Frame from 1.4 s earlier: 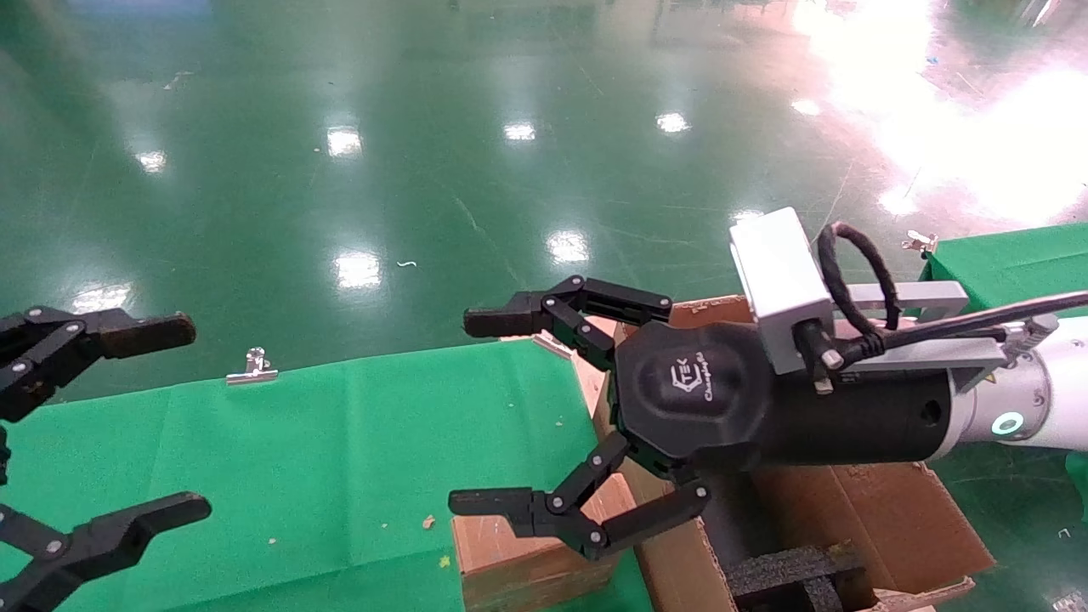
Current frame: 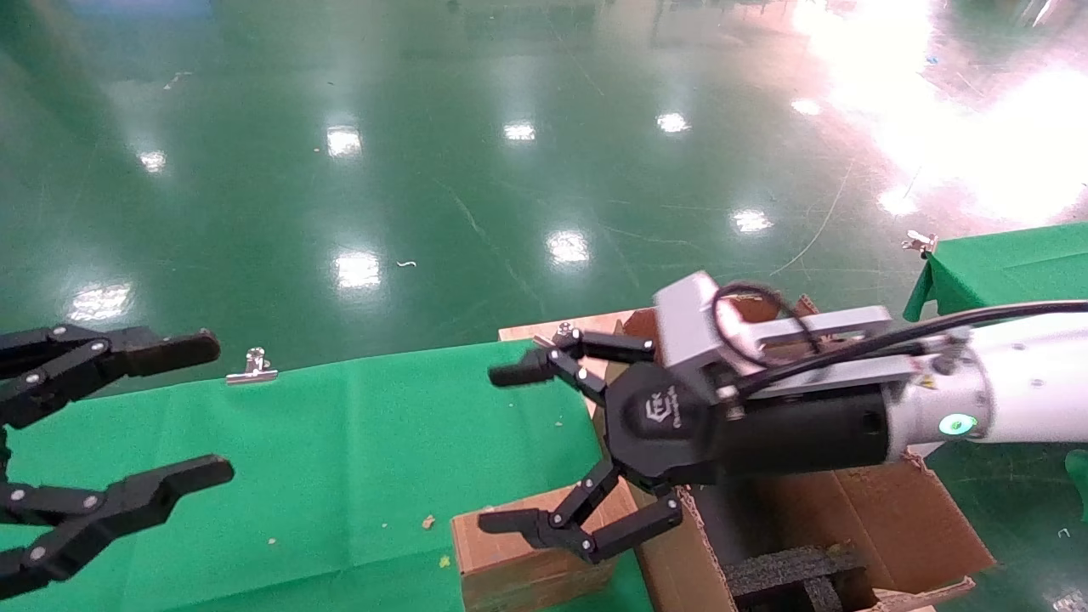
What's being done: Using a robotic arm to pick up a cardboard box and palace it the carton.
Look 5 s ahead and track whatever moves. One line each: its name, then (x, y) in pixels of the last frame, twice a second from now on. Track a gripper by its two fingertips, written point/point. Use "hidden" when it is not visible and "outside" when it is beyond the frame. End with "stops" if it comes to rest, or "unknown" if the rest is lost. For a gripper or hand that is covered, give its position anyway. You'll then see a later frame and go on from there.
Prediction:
small cardboard box: (539, 547) (539, 547) (539, 547) (539, 547) (539, 546) (540, 543) (530, 437) (575, 287) (768, 240) (870, 338) (867, 410)
robot's left gripper: (41, 559)/(28, 415) (62, 515)/(54, 439) (68, 484)/(65, 463) (67, 481)/(66, 465) (63, 511)/(55, 441) (43, 556)/(29, 416) (23, 582)/(10, 405) stops
robot's right gripper: (471, 520)/(475, 404) (501, 571)/(492, 475) (529, 574)/(505, 492) (545, 567)/(515, 492) (539, 564)/(513, 499) (528, 553)/(514, 516) (509, 471)/(503, 451) (568, 266)/(567, 247) (763, 266)/(766, 249) (820, 331)/(828, 318) (834, 387)/(845, 379)

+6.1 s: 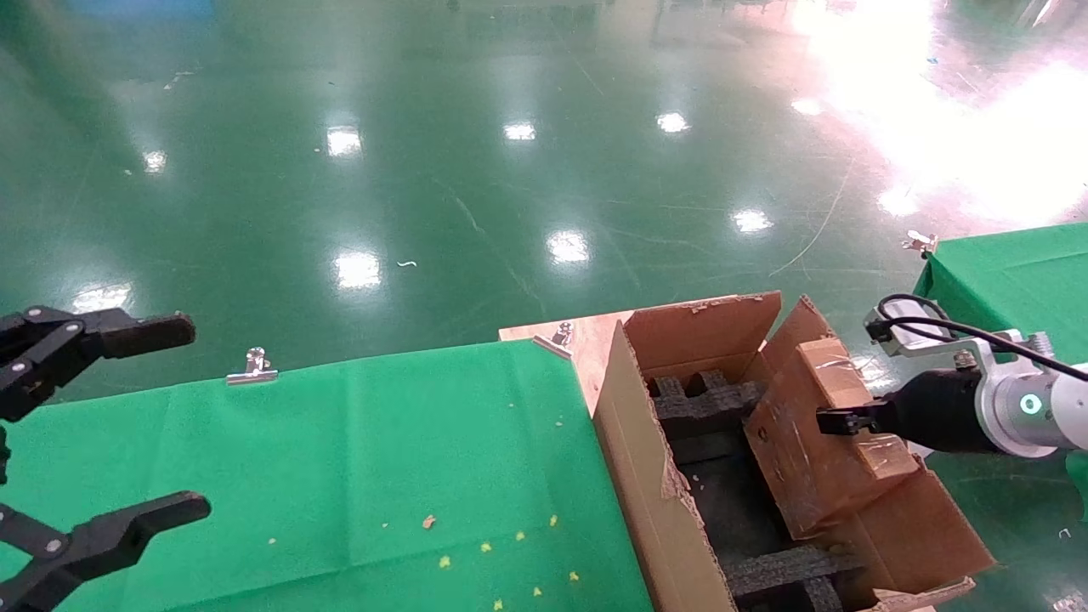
small cardboard box: (830, 439) (828, 450) (827, 461) (824, 471) (820, 479) (816, 488) (807, 483) (799, 478) (779, 492) stops
robot's right gripper: (800, 409)/(813, 405) (807, 424)/(821, 420) (798, 440)/(811, 435) (803, 461)/(816, 457) (796, 474)/(807, 470) (785, 482)/(795, 478) (782, 483)/(792, 479) (776, 482)/(797, 473) (766, 466)/(805, 448) (727, 372)/(772, 342) (635, 310)/(668, 257)

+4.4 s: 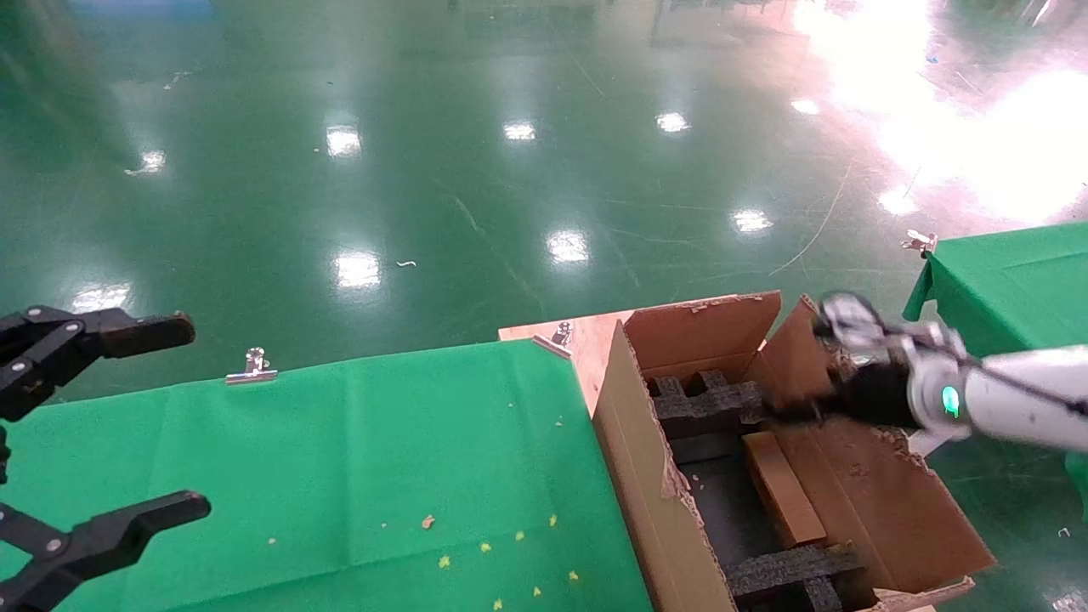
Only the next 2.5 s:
robot's right gripper: (740, 395)/(784, 369) (654, 316)/(691, 267) (594, 300)/(621, 237) (565, 335)/(590, 272) (514, 386)/(538, 315) (468, 433)/(487, 345)

